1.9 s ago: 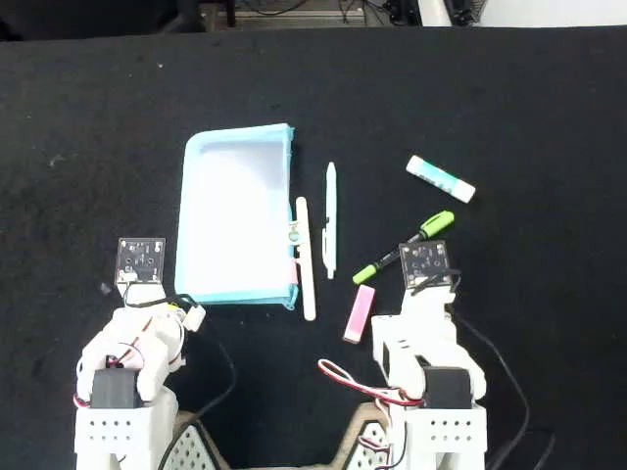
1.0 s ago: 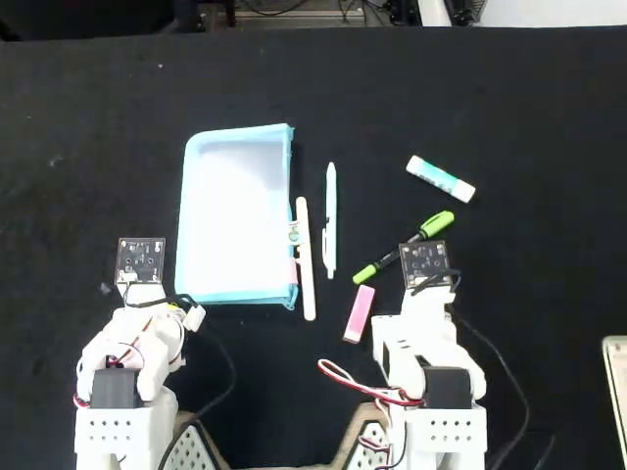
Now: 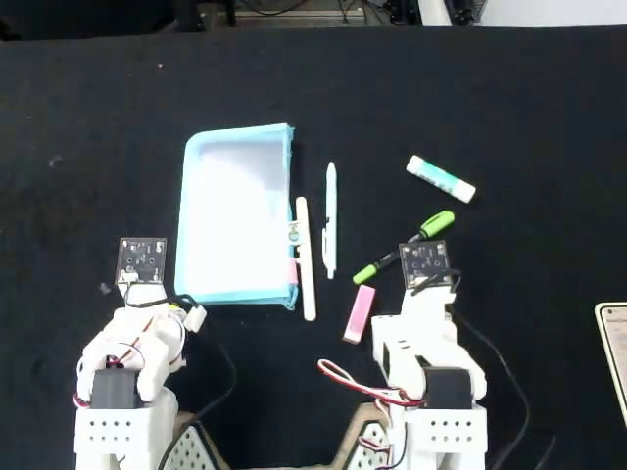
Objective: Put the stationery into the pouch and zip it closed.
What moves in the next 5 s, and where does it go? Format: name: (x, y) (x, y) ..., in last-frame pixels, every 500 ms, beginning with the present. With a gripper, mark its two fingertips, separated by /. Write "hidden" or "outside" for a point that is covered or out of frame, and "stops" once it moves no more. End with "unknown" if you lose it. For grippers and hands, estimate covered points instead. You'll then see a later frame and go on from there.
left gripper: (145, 296)/(152, 296) (138, 288)/(145, 288) (134, 280)/(141, 280) (135, 275)/(142, 275) (130, 232)/(137, 232) (120, 213)/(126, 213) (118, 215)/(123, 215) (120, 219)/(125, 219) stops
right gripper: (408, 301)/(414, 301) (406, 288)/(413, 288) (406, 277)/(412, 277) (400, 258)/(407, 256) (383, 233)/(390, 232) (367, 224)/(374, 223) (377, 194)/(384, 192) (297, 224)/(304, 220) (288, 253)/(294, 248) (279, 281)/(285, 275) (284, 265)/(291, 260)

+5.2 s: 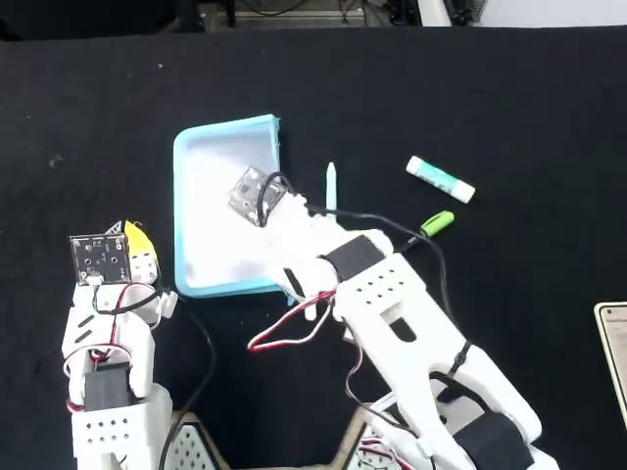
translucent blue-edged zip pouch: (228, 207) (221, 204) (207, 201) (207, 201) (203, 197) (193, 187) stops
right gripper: (286, 258)/(293, 254) (281, 265)/(288, 259) (267, 272)/(276, 263) (277, 284)/(293, 267) (265, 275)/(286, 254) (253, 259)/(275, 237) (254, 259)/(273, 235) (268, 271)/(277, 242) (271, 272)/(277, 248) (273, 272)/(277, 254) (273, 272)/(276, 261)

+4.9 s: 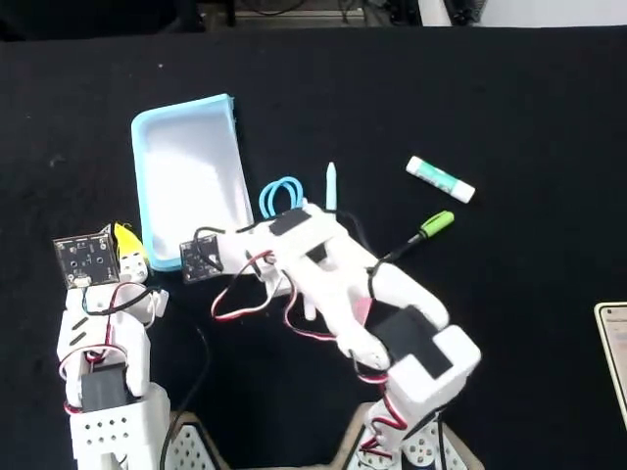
translucent blue-edged zip pouch: (192, 183) (192, 183) (193, 184) (193, 184) (193, 184) (195, 185) (201, 190) (203, 192) (204, 192) stops
white pen: (306, 258) hidden hidden hidden (319, 258) stops
right gripper: (274, 272)/(277, 258) (268, 273)/(272, 267) (267, 273)/(272, 268) (264, 273)/(270, 268) (259, 273)/(265, 268) (263, 270)/(269, 264) (277, 268)/(283, 262) (274, 279)/(280, 273) (273, 284)/(279, 278) (280, 279)/(286, 273) (280, 278)/(286, 272)

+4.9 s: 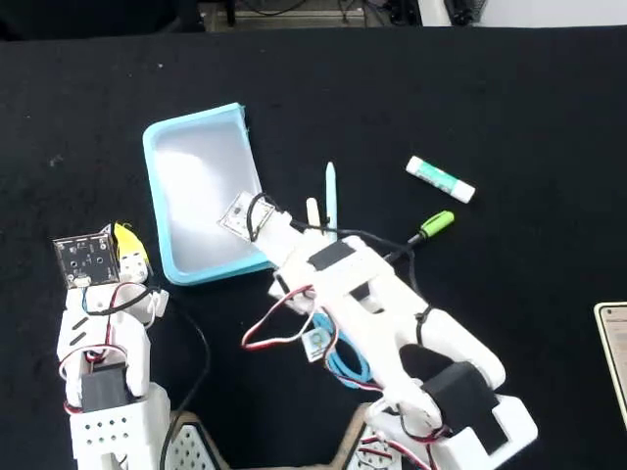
left gripper: (110, 224)/(116, 223) (113, 223)/(119, 222) (115, 223)/(121, 222) (115, 223)/(121, 222) (115, 223)/(121, 222) (115, 223)/(121, 222) (115, 223)/(121, 222) (115, 223)/(121, 222) (115, 223)/(121, 222) (115, 223)/(121, 222) (134, 221)/(140, 220)

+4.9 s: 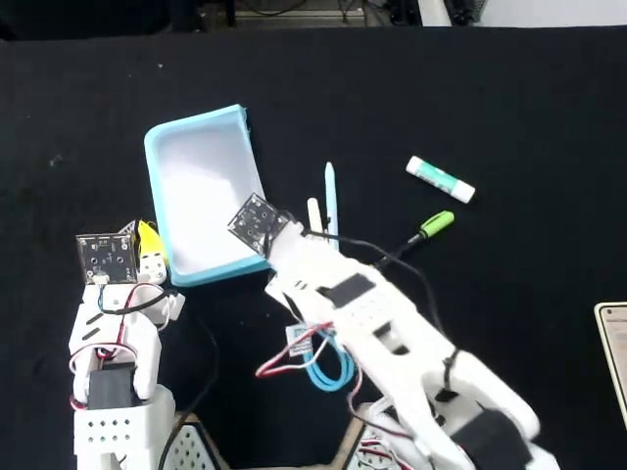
translucent blue-edged zip pouch: (209, 197) (210, 200) (210, 200) (203, 196) (197, 191) (191, 185) (185, 176) (188, 179) (195, 194) (197, 193) (193, 186)
left gripper: (134, 221)/(140, 220) (134, 221)/(140, 220) (134, 221)/(140, 220) (134, 221)/(140, 220) (134, 221)/(140, 220) (143, 223)/(149, 222) (164, 227)/(170, 228) (168, 229)/(174, 230) (125, 225)/(132, 225) (128, 223)/(135, 223) (167, 228)/(174, 229)
right gripper: (279, 267)/(285, 261) (281, 267)/(287, 261) (286, 272)/(292, 267) (269, 258)/(275, 253) (252, 244)/(258, 239) (237, 232)/(243, 226) (223, 221)/(229, 214) (223, 221)/(229, 214) (238, 234)/(243, 227) (238, 229)/(244, 222) (221, 236)/(226, 229)

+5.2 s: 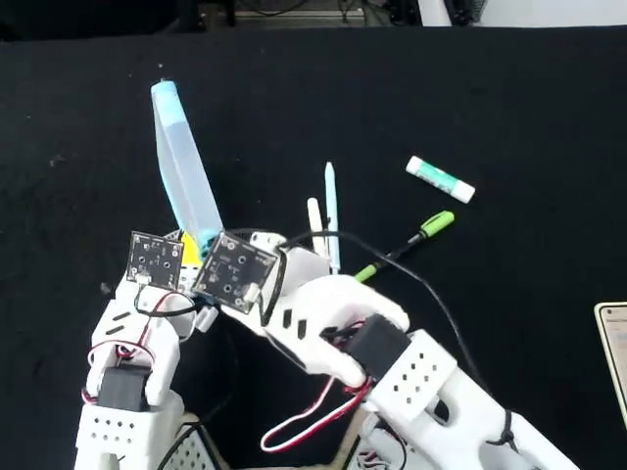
translucent blue-edged zip pouch: (188, 183) (194, 186) (203, 200) (196, 190) (198, 197) (207, 207) (232, 214) (251, 213) (251, 206) (244, 202) (239, 206)
left gripper: (178, 230)/(185, 232) (171, 232)/(177, 234) (163, 232)/(169, 234) (198, 235)/(205, 236) (181, 241)/(188, 242) (169, 244)/(176, 246) (164, 237)/(171, 239) (168, 230)/(174, 231) (189, 239)/(196, 242) (202, 244)/(209, 247) (209, 247)/(216, 250)
right gripper: (211, 244)/(216, 237) (216, 255)/(220, 248) (223, 246)/(228, 238) (213, 231)/(218, 220) (209, 265)/(214, 256) (228, 283)/(233, 275) (282, 275)/(288, 268) (314, 266)/(321, 260) (314, 249)/(321, 244) (309, 249)/(316, 245) (307, 262)/(313, 258)

